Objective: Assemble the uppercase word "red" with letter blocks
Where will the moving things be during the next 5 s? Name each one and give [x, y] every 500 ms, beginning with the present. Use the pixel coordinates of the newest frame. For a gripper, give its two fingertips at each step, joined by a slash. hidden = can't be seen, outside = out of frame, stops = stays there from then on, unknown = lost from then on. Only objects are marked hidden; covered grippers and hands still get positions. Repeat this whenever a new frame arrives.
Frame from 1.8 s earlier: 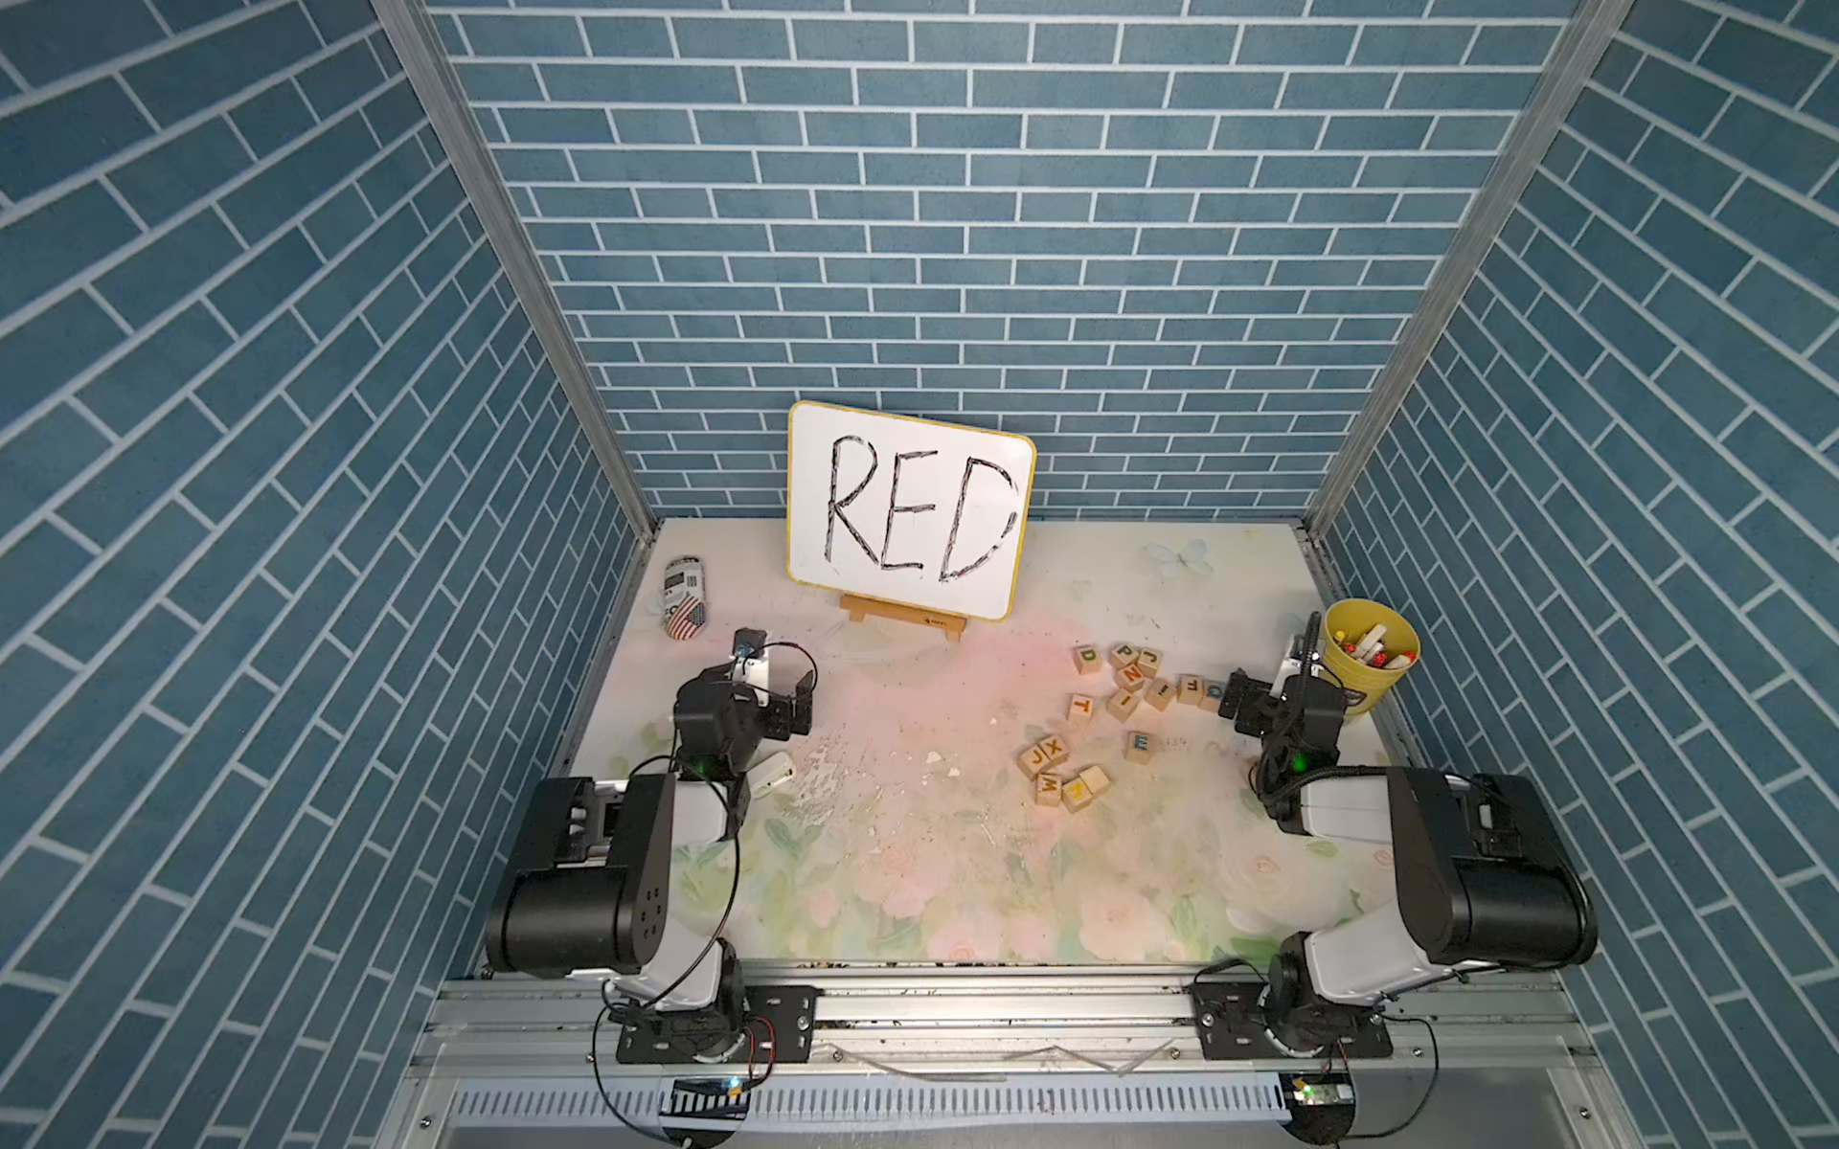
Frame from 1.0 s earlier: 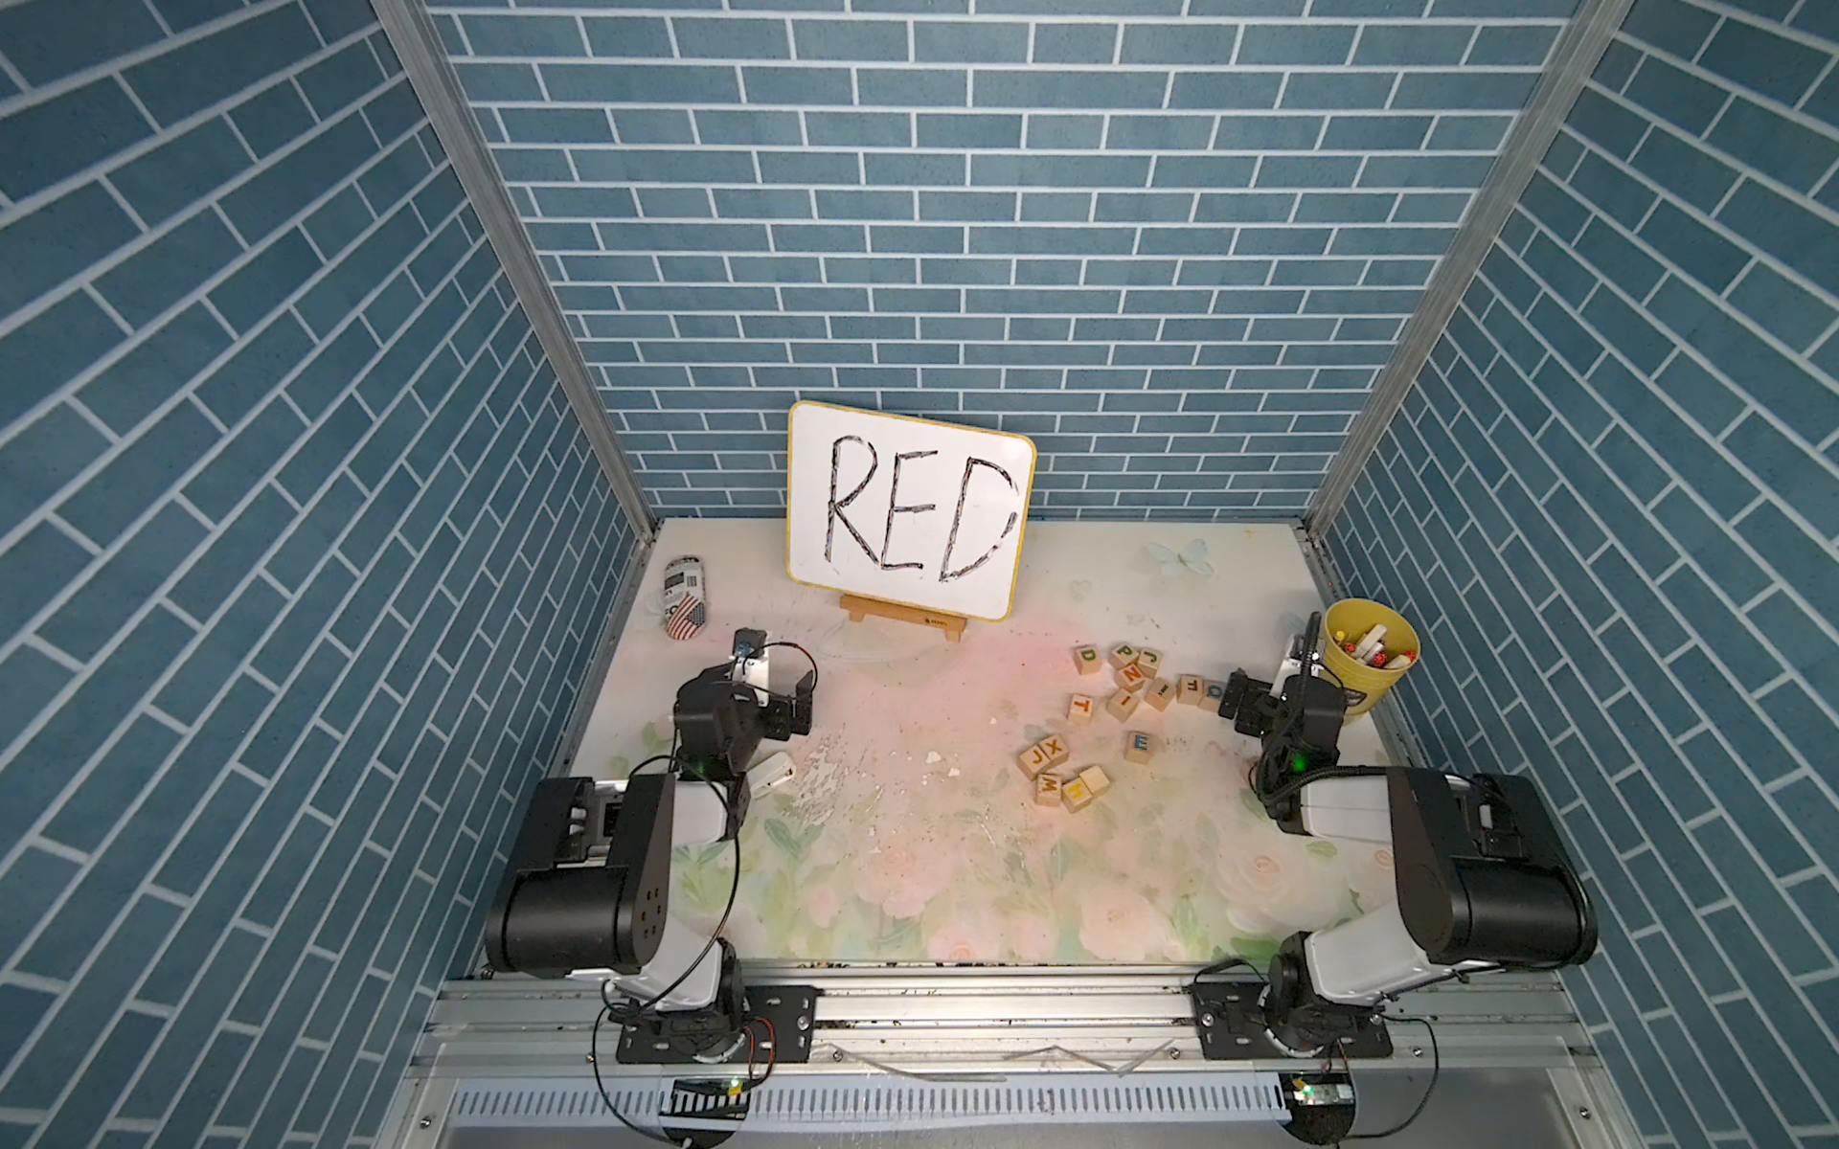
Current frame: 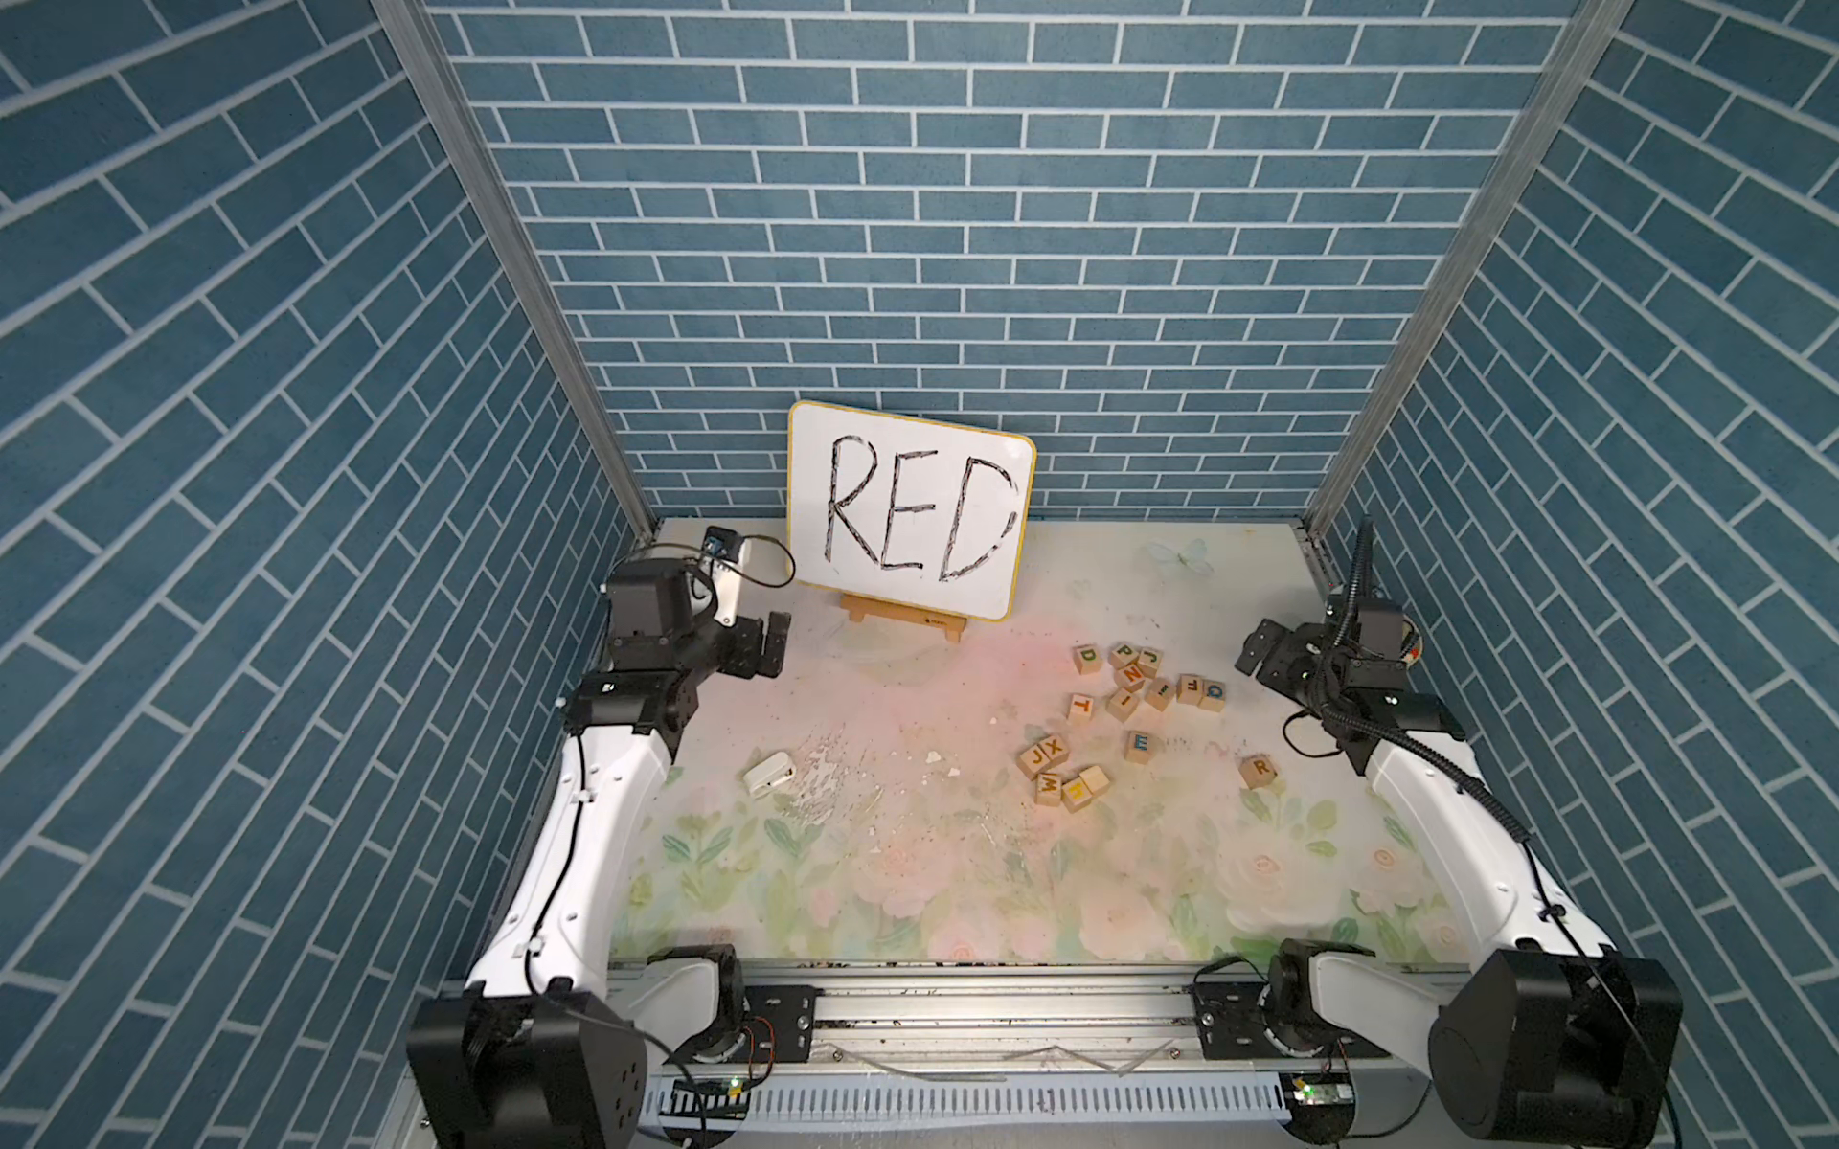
robot's left gripper: [709, 601]/[787, 619] [741, 633]/[811, 661] [766, 656]/[830, 686] [766, 667]/[828, 700] [764, 672]/[827, 707] [767, 673]/[830, 709] [768, 673]/[831, 710] [768, 673]/[830, 710] [765, 676]/[828, 714] [763, 676]/[827, 715] [753, 665]/[820, 703]
robot's right gripper: [1248, 641]/[1313, 676] [1213, 733]/[1269, 754] [1221, 765]/[1287, 784] [1223, 736]/[1286, 756] [1208, 744]/[1266, 761] [1199, 754]/[1251, 770] [1196, 764]/[1248, 778] [1209, 766]/[1262, 778] [1201, 779]/[1241, 788] [1207, 783]/[1230, 788] [1197, 771]/[1219, 776]

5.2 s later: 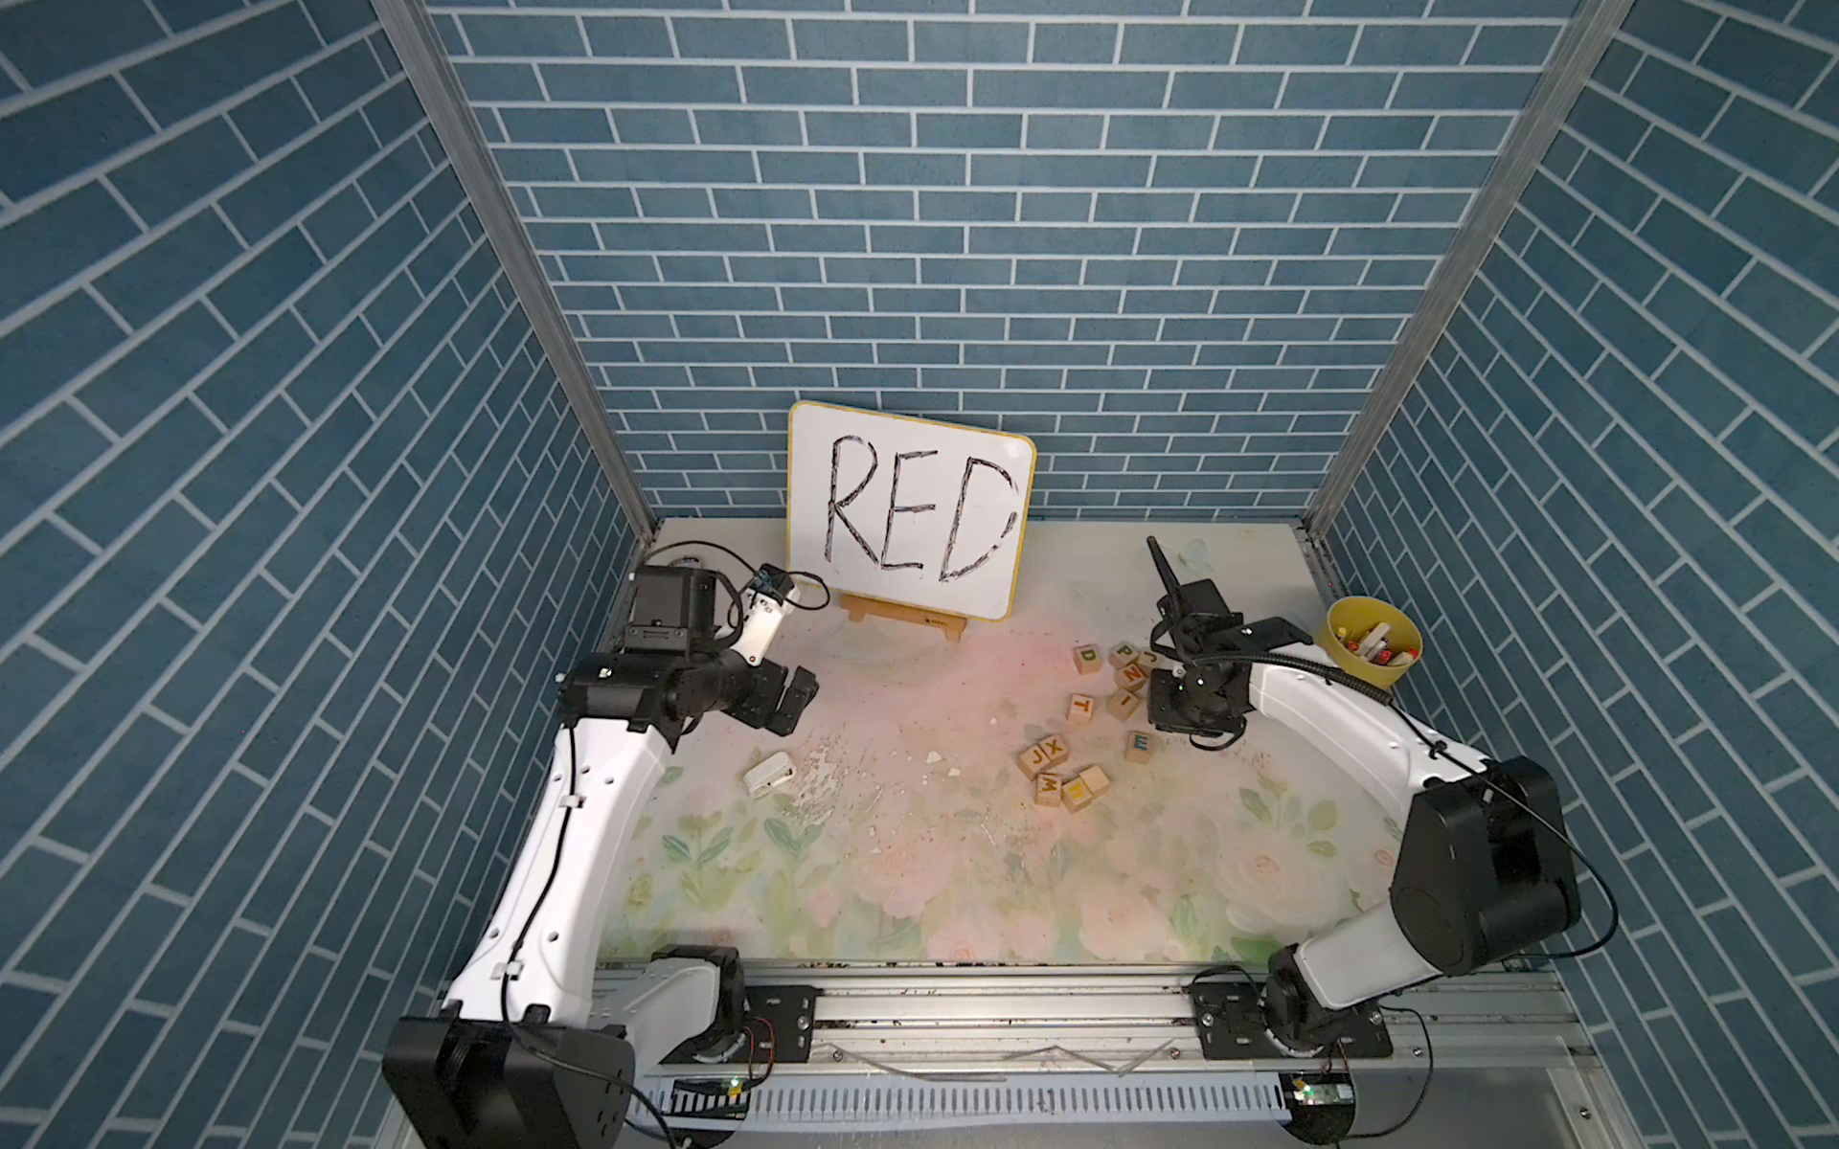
robot's left gripper: [745, 656]/[815, 690] [722, 656]/[797, 688] [721, 663]/[797, 694] [726, 666]/[801, 696] [707, 651]/[788, 671] [751, 653]/[829, 667] [856, 669]/[926, 687] [905, 678]/[970, 691] [910, 698]/[967, 710] [915, 707]/[959, 717] [916, 707]/[953, 715]
robot's right gripper: [1158, 720]/[1180, 723] [997, 695]/[1018, 692] [942, 720]/[962, 715] [933, 727]/[957, 721] [937, 716]/[969, 708] [1002, 668]/[1037, 663] [1085, 727]/[1119, 724] [1142, 727]/[1177, 729] stops

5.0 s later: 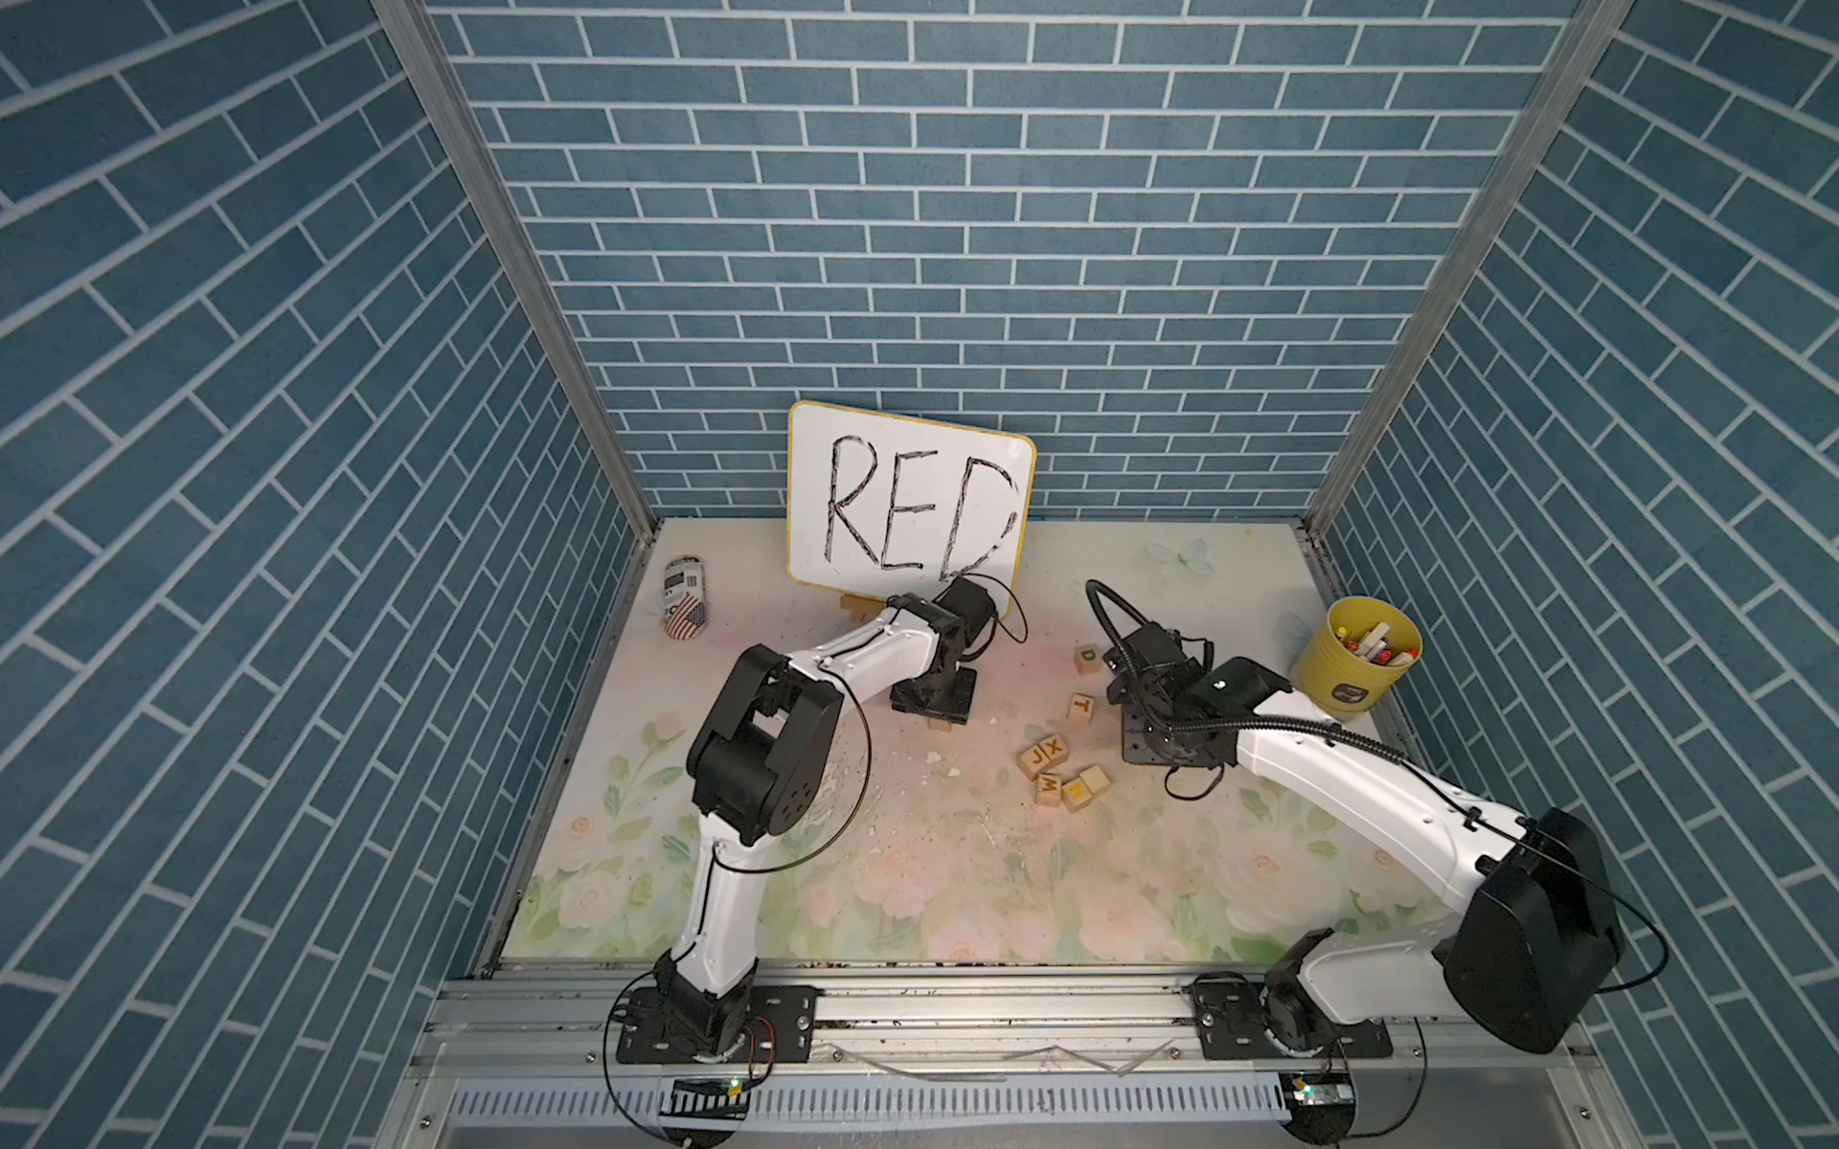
wooden letter R block: [940, 712] [940, 712] hidden hidden hidden hidden [810, 695] stops
robot's left gripper: [916, 707]/[954, 715] [922, 711]/[944, 716] [899, 692]/[920, 698] [821, 674]/[842, 679] [804, 689]/[823, 695] [803, 693]/[822, 699] [794, 689]/[829, 699] [798, 580]/[852, 592] [812, 605]/[871, 634] [824, 615]/[885, 653] [828, 621]/[889, 660]

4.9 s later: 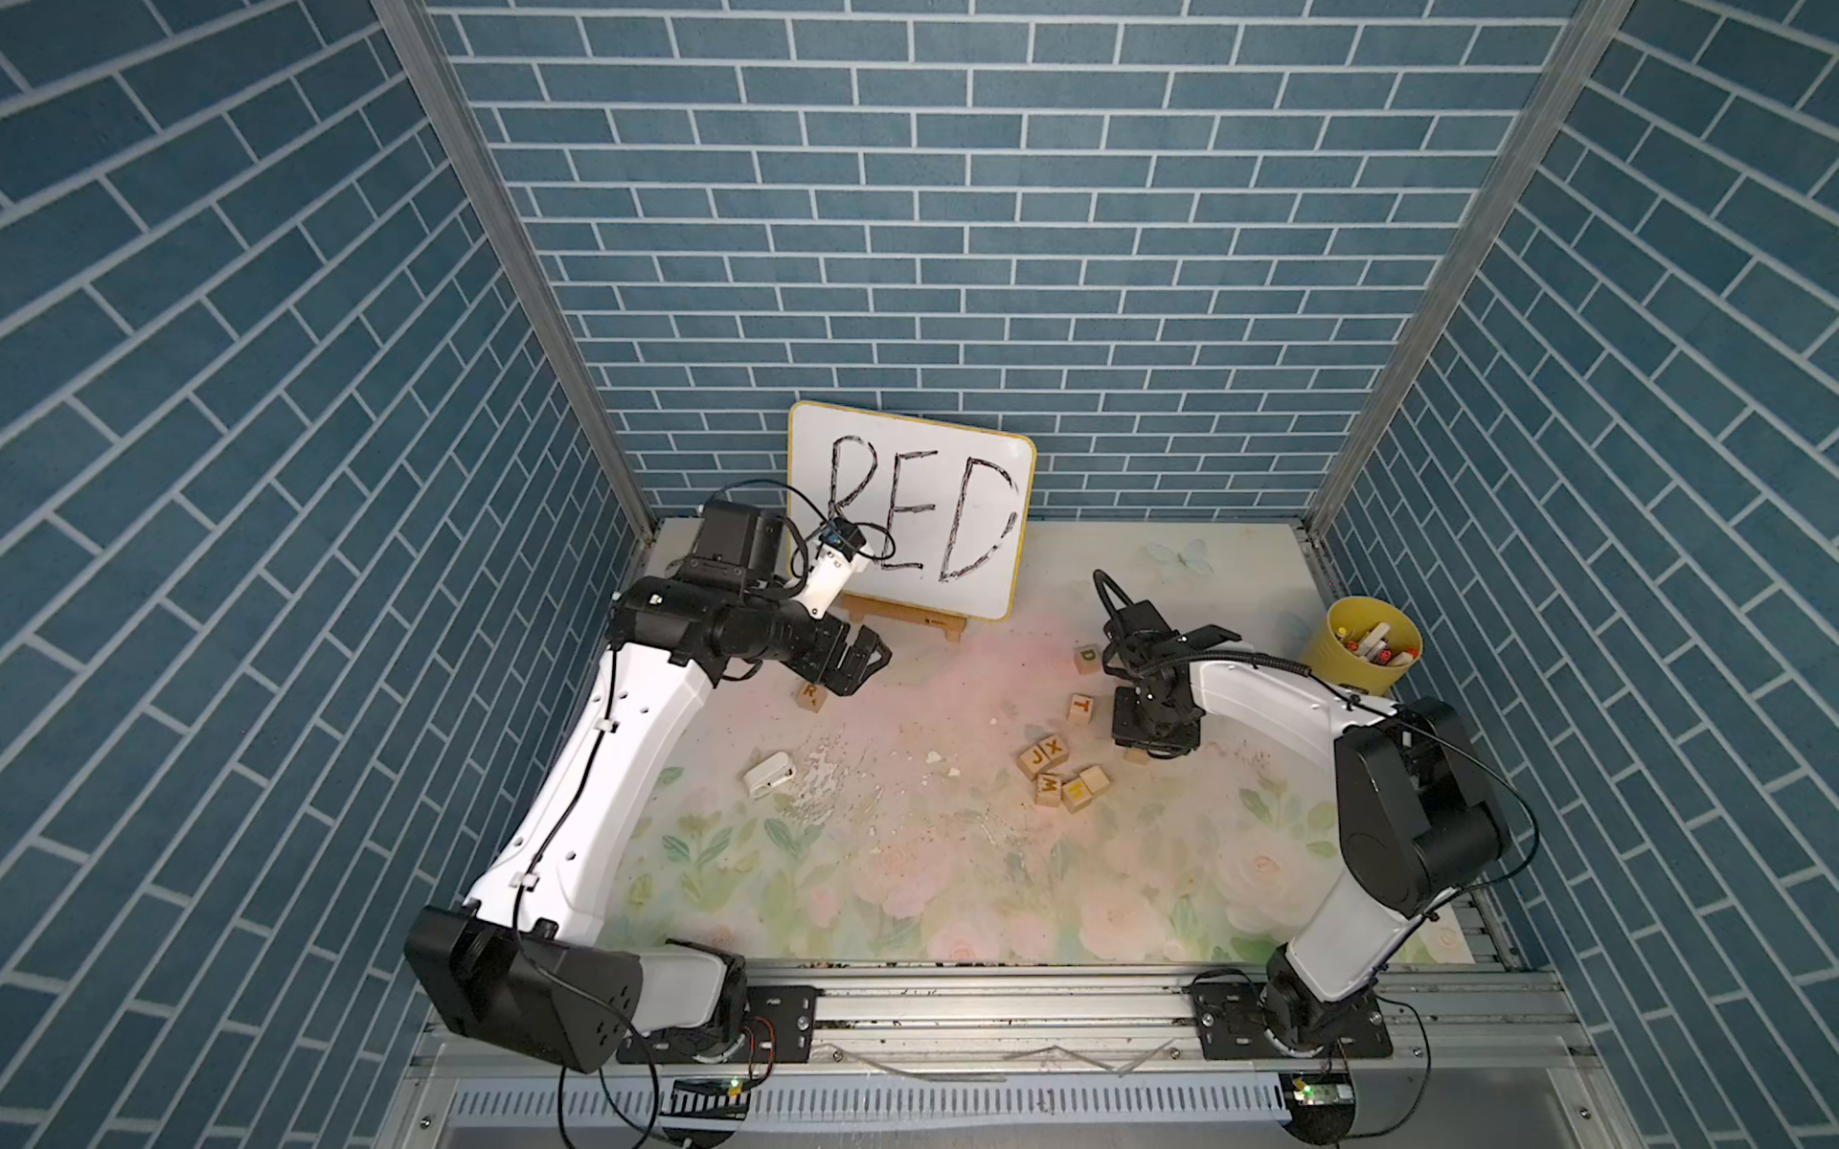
wooden letter E block: [1138, 744] [1138, 744] hidden hidden hidden hidden hidden [942, 727] stops
robot's left gripper: [826, 620]/[888, 658] [829, 626]/[890, 665] [831, 635]/[891, 673] [828, 633]/[889, 672] [813, 630]/[878, 667] [793, 620]/[863, 659] [792, 619]/[863, 657] [794, 618]/[865, 655] [778, 592]/[854, 628] [779, 626]/[856, 644] [861, 680]/[928, 691]
robot's right gripper: [1127, 739]/[1159, 745] [1123, 742]/[1154, 746] [1123, 745]/[1147, 749] [1123, 747]/[1144, 750] [1096, 718]/[1118, 720] [1005, 696]/[1026, 696] [940, 725]/[960, 722] [928, 729]/[956, 724] [923, 719]/[954, 712] [1009, 687]/[1039, 685] [1080, 725]/[1109, 724]

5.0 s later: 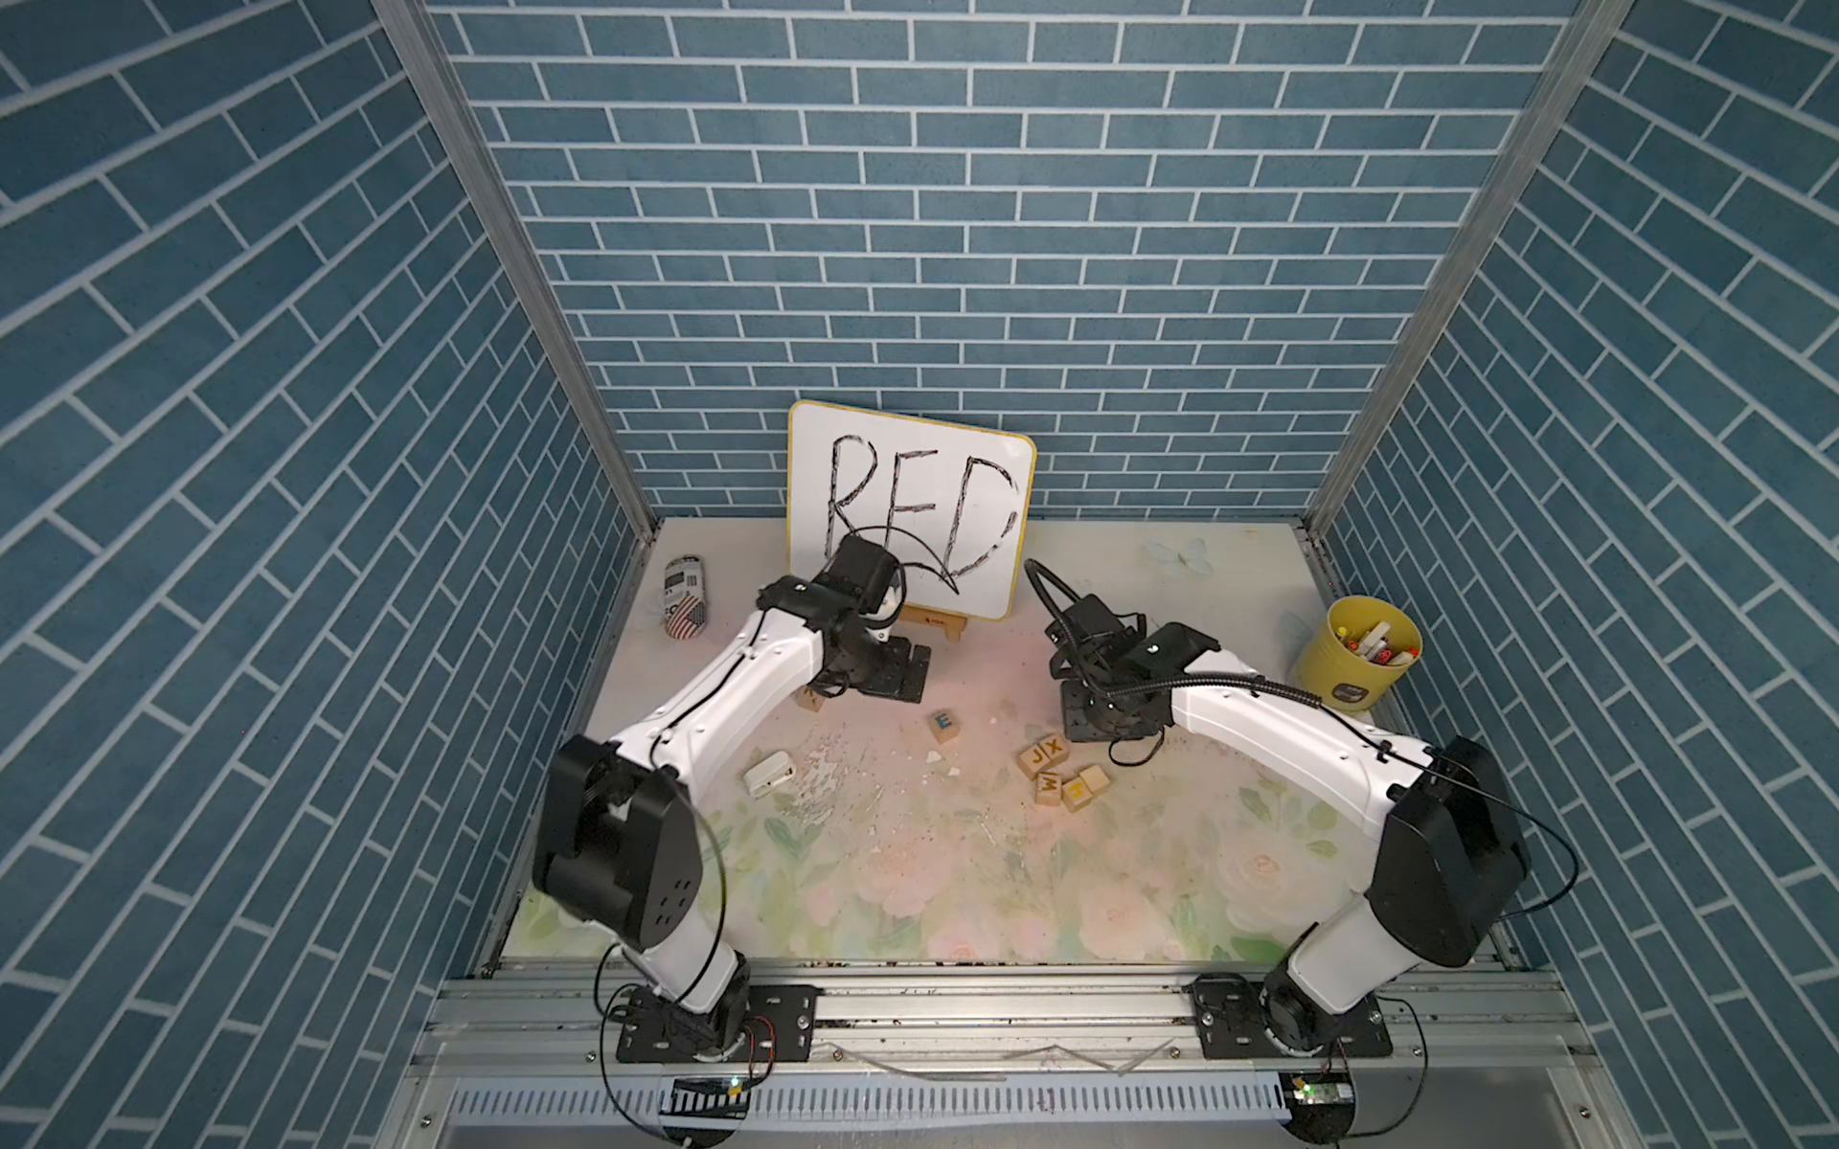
wooden letter E block: [942, 727] [942, 727] [942, 727] [942, 727] [932, 729] [926, 730] [922, 729] [920, 727] [888, 720] [859, 712] [862, 715]
robot's left gripper: [852, 677]/[921, 687] [896, 709]/[956, 718] [901, 705]/[959, 714] [901, 708]/[953, 718] [899, 721]/[943, 731] [905, 721]/[941, 732] [916, 724]/[936, 732] [911, 722]/[930, 731] [869, 702]/[888, 709] [855, 710]/[875, 718] [855, 712]/[875, 719]

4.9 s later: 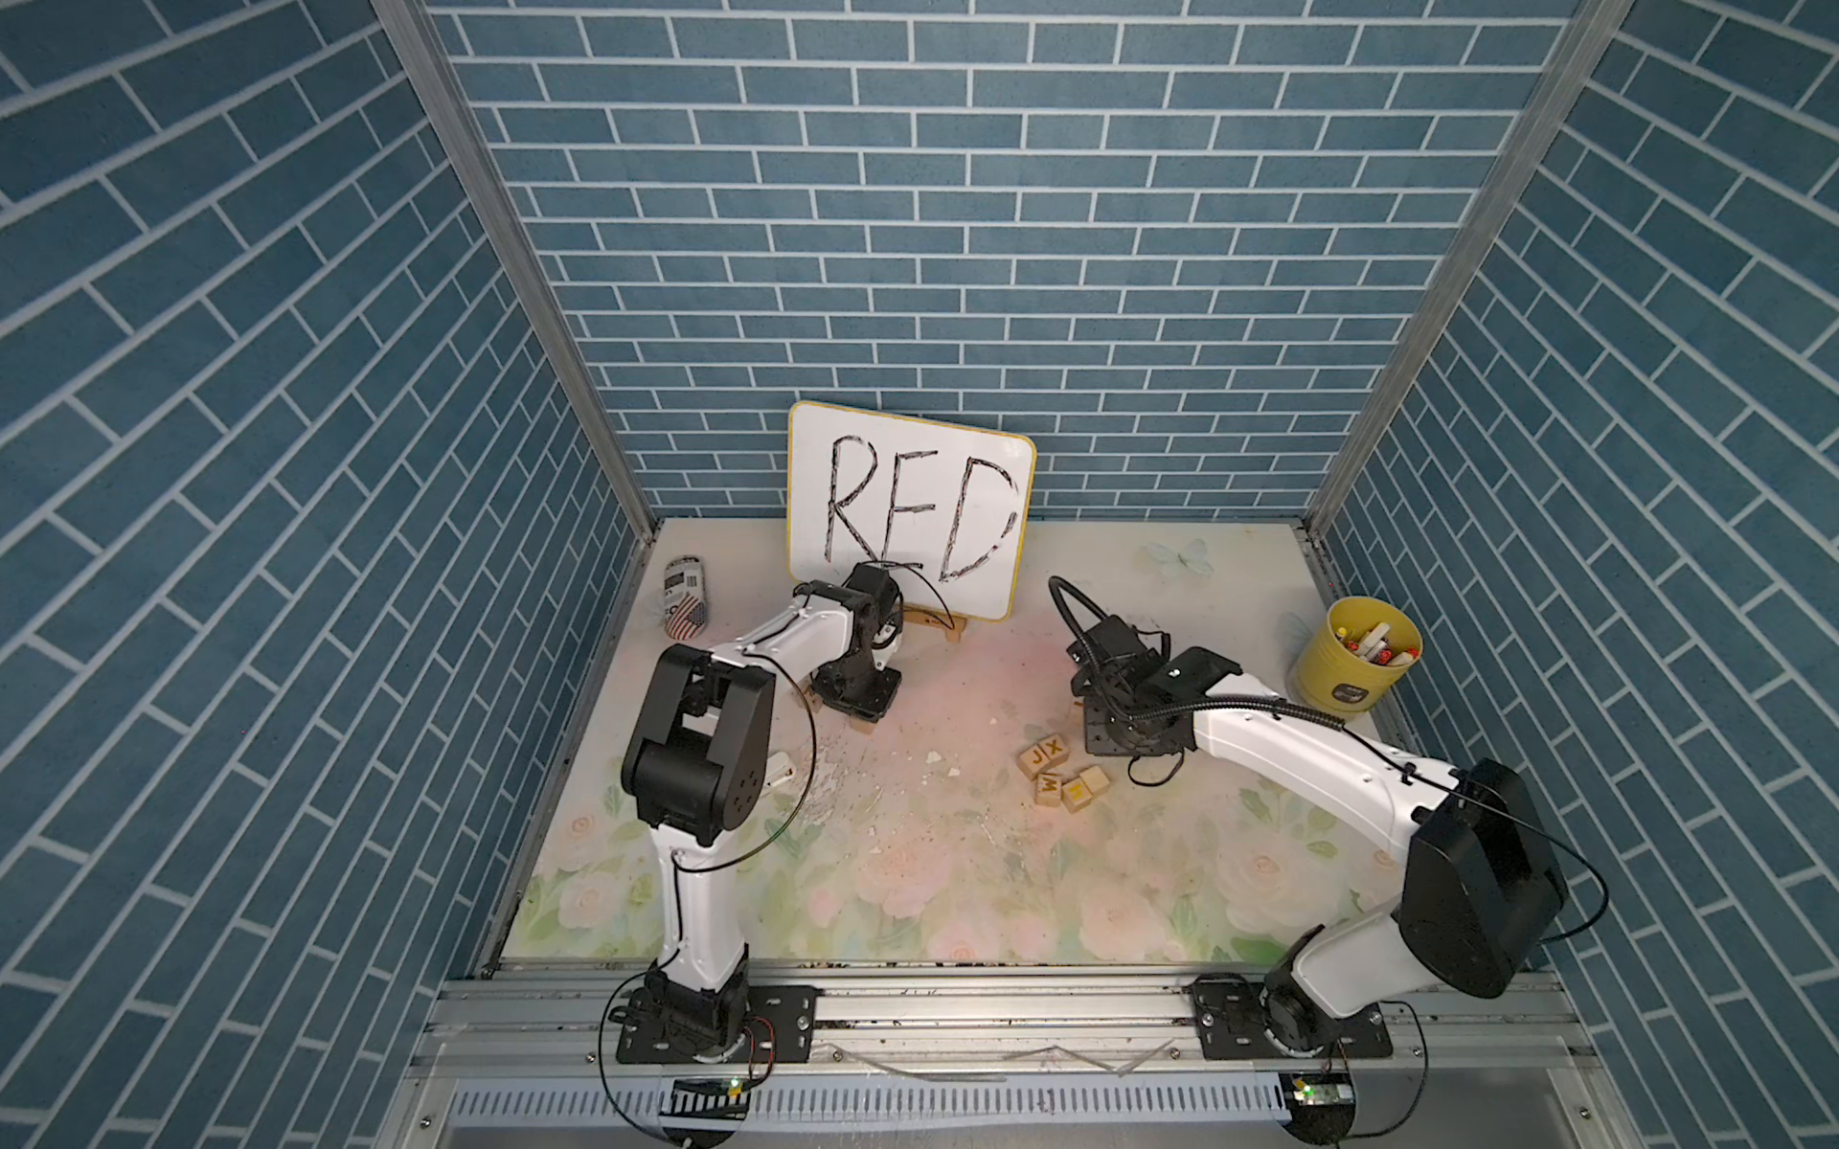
robot's left gripper: [856, 711]/[875, 718] [850, 707]/[881, 719] [849, 664]/[892, 681] [869, 642]/[922, 681] [873, 658]/[923, 704] [874, 665]/[923, 710] [874, 667]/[923, 712] [874, 669]/[924, 713] [874, 670]/[924, 713] [867, 665]/[918, 712] [858, 665]/[908, 718]
robot's right gripper: [1102, 733]/[1128, 733] [1103, 737]/[1130, 737] [1113, 719]/[1146, 721] [1085, 648]/[1112, 650] [1075, 643]/[1105, 644] [1071, 663]/[1099, 663] [1071, 658]/[1092, 657] [1075, 662]/[1093, 661] [1083, 674]/[1102, 673] [1081, 655]/[1101, 653] [978, 716]/[996, 708]

